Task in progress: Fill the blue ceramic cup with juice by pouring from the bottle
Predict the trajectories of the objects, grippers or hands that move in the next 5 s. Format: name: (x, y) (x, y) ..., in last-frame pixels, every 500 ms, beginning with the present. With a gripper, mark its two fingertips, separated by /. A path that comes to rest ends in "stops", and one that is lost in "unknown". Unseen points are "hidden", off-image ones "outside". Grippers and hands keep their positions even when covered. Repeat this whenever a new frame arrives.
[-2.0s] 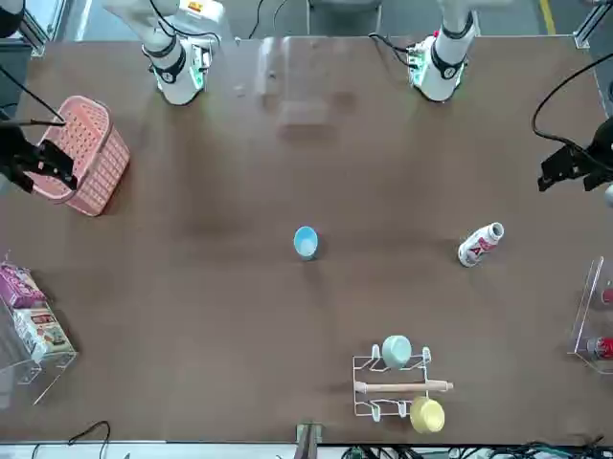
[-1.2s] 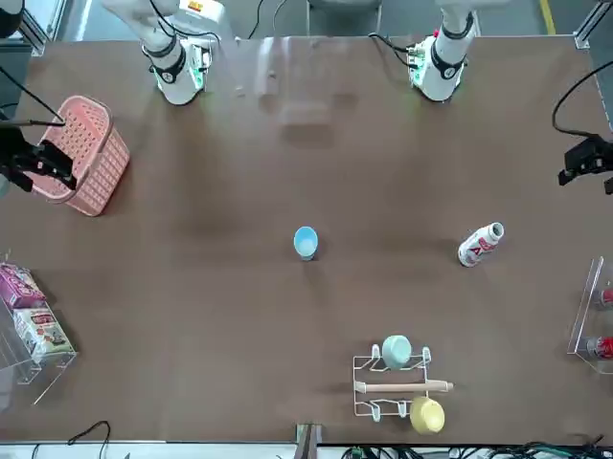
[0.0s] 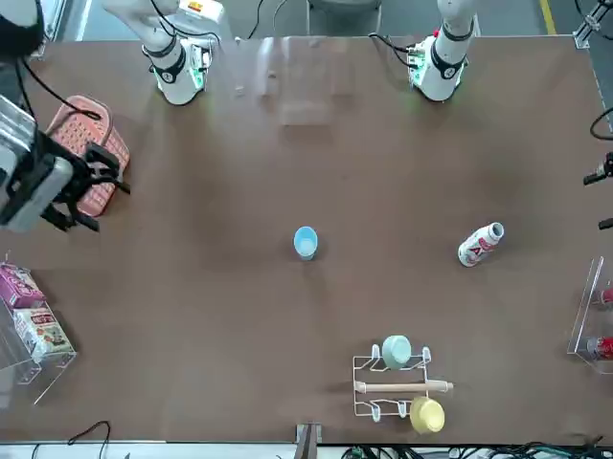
white juice bottle with pink label: (480, 245) (480, 245) (480, 245) (480, 245) (480, 245) (480, 245) (479, 244) (478, 244) (475, 247) (460, 256) (434, 266)
left gripper: (129, 191)/(98, 229) (177, 231)/(157, 273) (224, 247)/(211, 289) (245, 242)/(235, 282) (262, 237)/(254, 275) (275, 232)/(268, 268) (287, 226)/(280, 261) (292, 230)/(285, 265) (294, 232)/(289, 268) (297, 231)/(292, 268) (302, 227)/(296, 262)
right gripper: (584, 182)/(600, 226) (560, 206)/(569, 249) (525, 225)/(530, 265) (508, 229)/(509, 267) (493, 230)/(492, 267) (480, 227)/(478, 263) (472, 228)/(471, 260) (470, 231)/(469, 255) (467, 235)/(467, 256) (452, 244)/(451, 264) (426, 253)/(425, 274)

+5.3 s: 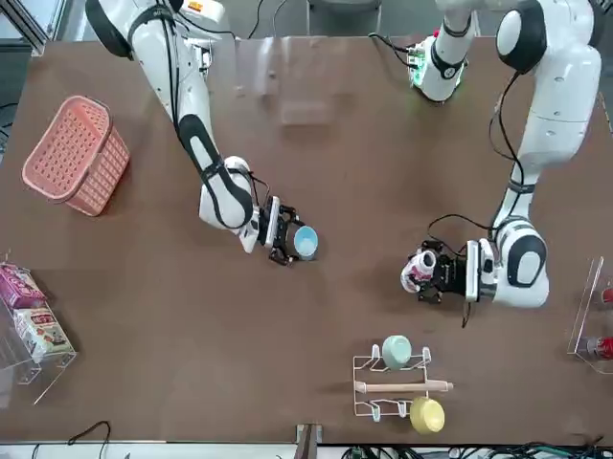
blue ceramic cup: (306, 243) (306, 242) (309, 238) (312, 232) stops
white juice bottle with pink label: (418, 272) (407, 271) (391, 267) (372, 261) (361, 245) (355, 241) (351, 238) stops
left gripper: (305, 224)/(299, 259) (307, 224)/(302, 258) (310, 221)/(305, 254) (312, 216)/(307, 249) stops
right gripper: (410, 258)/(409, 280) (398, 257)/(398, 280) (383, 255)/(383, 278) (366, 251)/(366, 273) (352, 236)/(356, 259) (346, 232)/(351, 255) (343, 228)/(347, 250) (344, 226)/(348, 248) stops

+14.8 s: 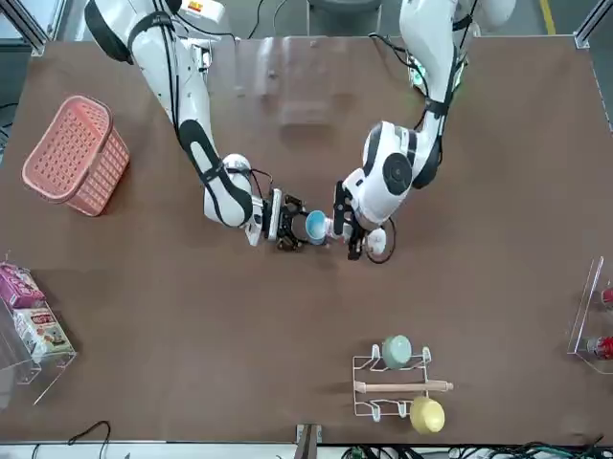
white juice bottle with pink label: (355, 234) (359, 247) (374, 254) (397, 242) (428, 228) (454, 218) (460, 224) (466, 231) (470, 234) (473, 235) (476, 235)
left gripper: (313, 215)/(310, 243) (313, 214)/(310, 244) (310, 213)/(305, 247) (293, 218)/(286, 255) (254, 240)/(245, 278) (217, 258)/(207, 294) (183, 259)/(177, 287) (150, 261)/(148, 280) (124, 252)/(117, 263) (108, 229)/(85, 233) (92, 205)/(53, 203)
right gripper: (344, 222)/(345, 245) (350, 234)/(351, 257) (367, 241)/(368, 265) (392, 229)/(394, 255) (425, 218)/(424, 243) (452, 210)/(449, 233) (457, 215)/(455, 237) (462, 220)/(460, 241) (466, 222)/(465, 245) (467, 220)/(468, 249) (468, 218)/(471, 253)

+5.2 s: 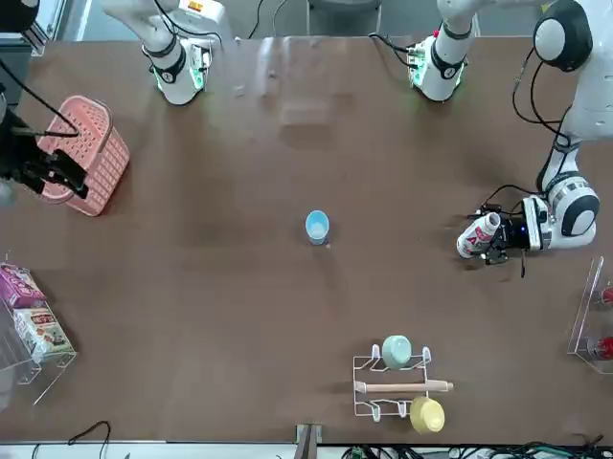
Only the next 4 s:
right gripper: (468, 217)/(472, 254) (471, 215)/(475, 253) (478, 214)/(482, 251) (498, 214)/(503, 253) (527, 214)/(532, 256) (523, 204)/(527, 252) (497, 203)/(511, 249) (490, 212)/(520, 240) (505, 221)/(545, 227)

